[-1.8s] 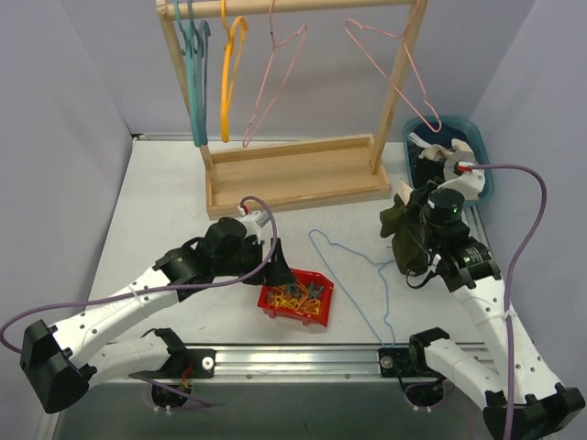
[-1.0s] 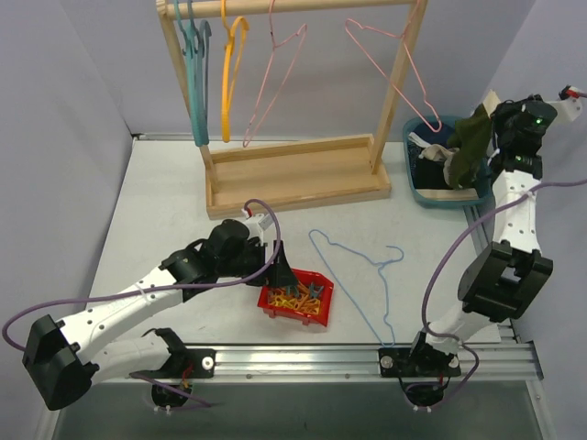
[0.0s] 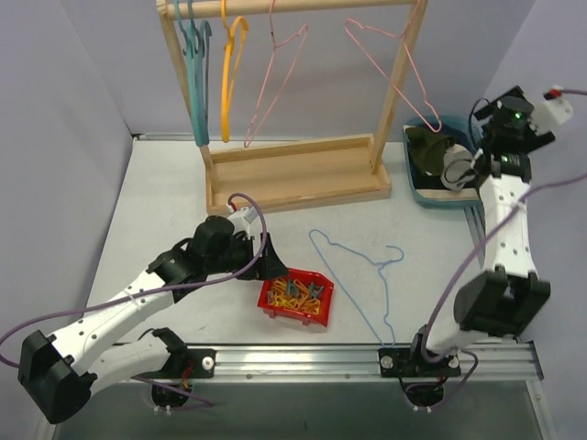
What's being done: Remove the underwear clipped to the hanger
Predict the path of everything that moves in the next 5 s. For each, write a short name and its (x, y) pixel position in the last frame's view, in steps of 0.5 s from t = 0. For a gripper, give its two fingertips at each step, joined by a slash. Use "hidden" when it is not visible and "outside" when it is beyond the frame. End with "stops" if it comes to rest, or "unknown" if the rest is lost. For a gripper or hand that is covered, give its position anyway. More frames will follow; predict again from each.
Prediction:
light blue wire hanger: (363, 279) (363, 279) (363, 279) (363, 279) (364, 279) (365, 279) (365, 257) (363, 250) (345, 263) (309, 285) (303, 283)
robot's left gripper: (265, 270)/(288, 271) (259, 268)/(281, 271) (254, 268)/(274, 271) (250, 270)/(270, 272) (248, 272)/(267, 273) (247, 273)/(265, 274) (246, 272)/(265, 273) (247, 245)/(268, 247) (237, 209)/(262, 218) (259, 235)/(279, 258) (251, 240)/(272, 268)
robot's right gripper: (495, 112)/(516, 140) (427, 221)/(448, 240) (361, 264)/(390, 270) (376, 260)/(408, 273) (373, 255)/(400, 268) (369, 265)/(388, 272) (380, 253)/(384, 255) (387, 228)/(391, 229) (356, 244)/(360, 243) (316, 260)/(320, 257) (313, 255)/(317, 252)

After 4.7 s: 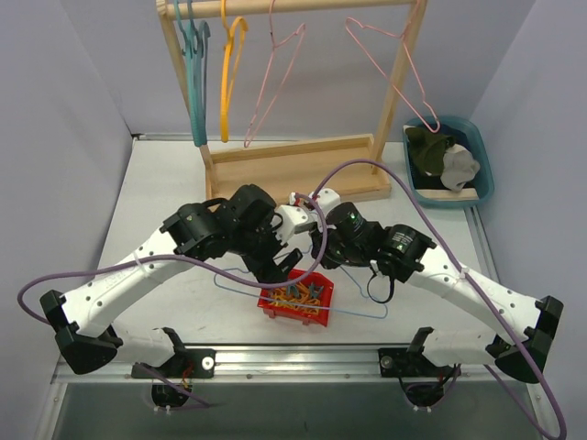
light blue wire hanger: (304, 283) (303, 283) (284, 284) (262, 286) (253, 291) (252, 298) (251, 293) (276, 262) (347, 182) (340, 77) (327, 52)
robot's left gripper: (267, 253)/(284, 281) (251, 245)/(266, 266) (256, 262)/(256, 262) (227, 272)/(227, 272) (209, 297)/(209, 297) (213, 293)/(213, 293) (214, 287)/(214, 287) (189, 243)/(214, 275) (173, 215)/(209, 235) (208, 239)/(239, 257) (211, 242)/(241, 260)
robot's right gripper: (314, 254)/(317, 251) (312, 255)/(316, 252) (303, 253)/(333, 233) (330, 263)/(359, 237) (326, 333)/(327, 296) (338, 355)/(327, 323) (331, 345)/(330, 342) (331, 321)/(332, 318) (360, 250)/(363, 248) (339, 153)/(343, 152) (330, 124)/(334, 124)

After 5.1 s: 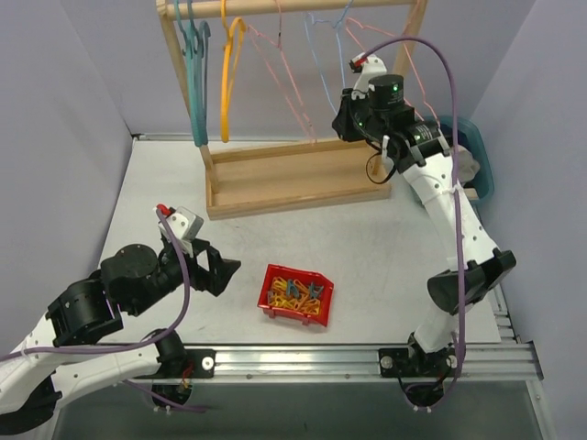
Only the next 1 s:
robot's left gripper: (211, 243)/(240, 261) (213, 245)/(241, 264) (226, 241)/(253, 259)
robot's right gripper: (333, 125)/(336, 125) (323, 145)/(355, 141) (378, 193)/(415, 186)

